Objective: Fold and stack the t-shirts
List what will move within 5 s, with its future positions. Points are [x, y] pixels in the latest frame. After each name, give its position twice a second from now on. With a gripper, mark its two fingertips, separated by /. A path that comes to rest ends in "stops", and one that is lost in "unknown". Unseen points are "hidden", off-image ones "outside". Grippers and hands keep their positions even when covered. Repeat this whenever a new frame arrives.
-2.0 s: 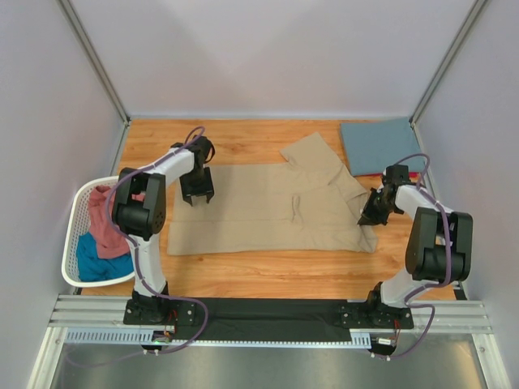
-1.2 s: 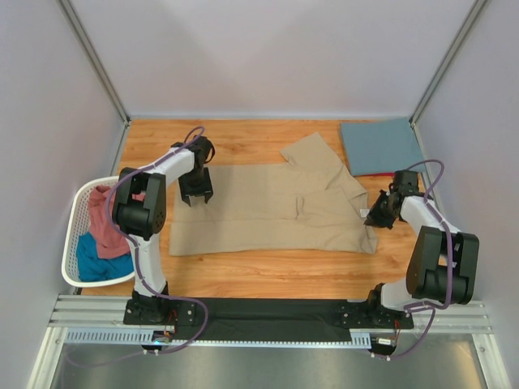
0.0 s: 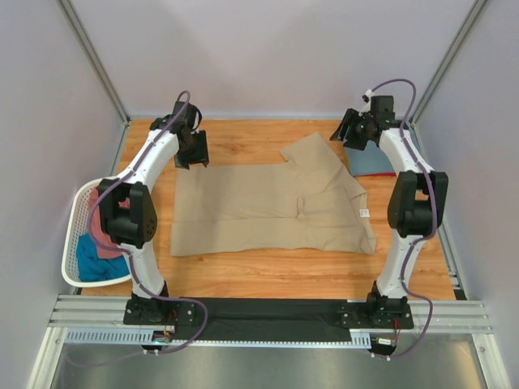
robot's left gripper: [190, 168]/[205, 165] [178, 166]/[192, 163] [177, 167]/[191, 163] [174, 168]/[187, 165] [176, 171]/[188, 169] [177, 174]/[188, 172] [175, 172]/[186, 170] [179, 170]/[184, 169] [183, 169]/[183, 169] [174, 168]/[180, 167] [181, 170]/[181, 170]
robot's right gripper: [332, 139]/[344, 145] [320, 129]/[329, 134] [305, 130]/[312, 135] [312, 134]/[312, 134] [313, 127]/[313, 127] [316, 125]/[316, 125] [316, 124]/[316, 124] [316, 127]/[316, 127] [321, 128]/[321, 128] stops

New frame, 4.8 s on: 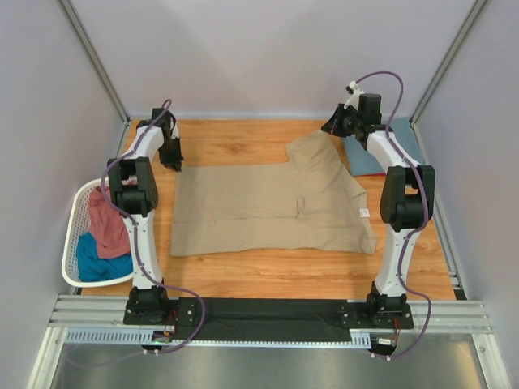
tan t-shirt: [276, 203] [276, 203] [275, 205] [274, 209] [276, 210] [276, 210] [276, 210] [274, 214] [274, 215] [274, 220] [274, 220]
robot's left gripper: [179, 170]/[180, 170] [181, 172]/[181, 172] [179, 174]/[179, 174] [174, 182]/[174, 182] [175, 187]/[175, 187] [175, 188]/[175, 188] [175, 187]/[175, 187] [171, 185]/[171, 185] [169, 189]/[169, 189] [170, 207]/[170, 207] [168, 206]/[174, 204]
robot's right gripper: [323, 128]/[323, 128] [329, 131]/[329, 131] [348, 140]/[348, 140] [358, 162]/[358, 162] [346, 167]/[352, 169] [344, 178]/[350, 182] [344, 179]/[345, 181] [356, 173]/[356, 173] [368, 173]/[368, 173] [369, 198]/[369, 198] [365, 204]/[373, 209]

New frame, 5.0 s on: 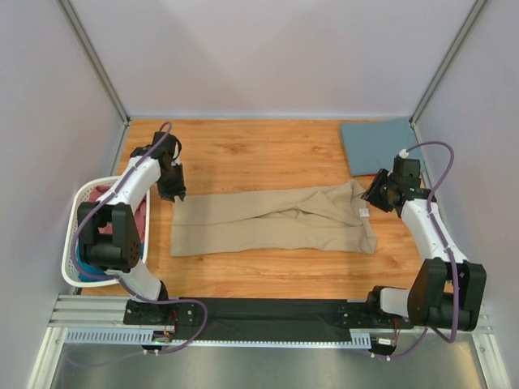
robot's left gripper: [176, 201]/[182, 200] [192, 207]/[198, 206] [193, 196]/[199, 195] [193, 195]/[199, 194] [193, 194]/[199, 193] [200, 198]/[207, 196] [220, 204]/[227, 203] [278, 222]/[285, 221] [306, 232]/[314, 231] [307, 231]/[315, 231] [311, 230]/[311, 230]
robot's right gripper: [362, 197]/[370, 202] [329, 188]/[339, 191] [315, 189]/[325, 190] [317, 193]/[317, 193] [316, 201]/[316, 201] [318, 223]/[318, 223] [308, 225]/[312, 226] [347, 214]/[354, 218] [358, 220]/[364, 224] stops

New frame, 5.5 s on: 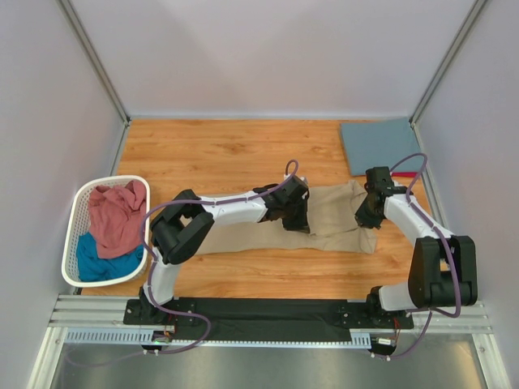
robot's left gripper: [310, 231]/[310, 231] [310, 230]/[310, 230] [306, 229]/[306, 229] [303, 232]/[303, 232] [310, 236]/[316, 236] [312, 235]/[318, 235] [315, 235]/[315, 235] [311, 234]/[311, 234] [306, 234]/[306, 234] [301, 241]/[301, 241] [291, 226]/[298, 226]
robot's right gripper: [361, 224]/[361, 225] [363, 221]/[363, 221] [368, 223]/[368, 223] [368, 234]/[368, 234] [365, 232]/[365, 232] [364, 231]/[364, 231] [364, 231]/[364, 231] [366, 233]/[366, 233] [365, 239]/[365, 239] [360, 246]/[360, 246] [357, 219]/[363, 223]

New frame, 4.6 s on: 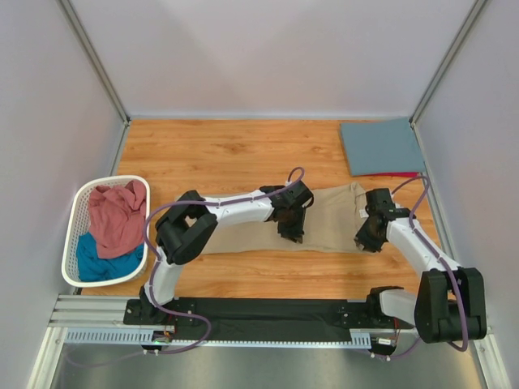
tan t-shirt: [274, 221] [274, 222] [273, 222] [270, 220] [264, 210] [259, 207] [259, 207] [258, 207] [252, 202] [252, 202] [255, 206]
robot's left gripper: [298, 241]/[302, 241] [270, 211]/[278, 210] [232, 225]/[240, 223] [218, 222]/[228, 221] [207, 245]/[217, 245] [207, 251]/[215, 251] [205, 248]/[213, 248] [208, 257]/[216, 256] [214, 241]/[223, 239] [229, 254]/[233, 255] [238, 266]/[244, 266]
robot's right gripper: [359, 245]/[363, 248] [352, 213]/[357, 216] [351, 214]/[356, 217] [335, 198]/[342, 202] [311, 170]/[318, 172] [296, 141]/[303, 143] [324, 162]/[331, 166] [333, 182]/[338, 186] [318, 149]/[323, 152] [324, 143]/[332, 146] [334, 166]/[343, 171]

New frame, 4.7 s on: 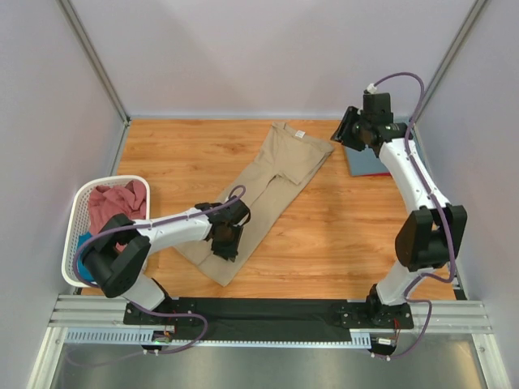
tan t-shirt: [252, 202] [259, 210] [259, 210] [260, 211] [261, 211] [261, 211] [261, 211] stops
robot's left gripper: [229, 259]/[234, 260] [242, 272]/[248, 272] [246, 260]/[254, 261] [247, 272]/[254, 273] [259, 264]/[268, 264] [208, 246]/[219, 245] [199, 261]/[211, 261] [203, 265]/[208, 265] [208, 273]/[217, 271] [204, 257]/[215, 255] [216, 267]/[216, 267]
robot's right gripper: [333, 138]/[343, 143] [330, 177]/[339, 181] [320, 159]/[328, 166] [321, 145]/[326, 149] [324, 135]/[331, 140] [324, 144]/[334, 152] [308, 172]/[319, 178] [316, 153]/[322, 158] [314, 137]/[319, 141] [317, 159]/[327, 166] [307, 169]/[317, 175]

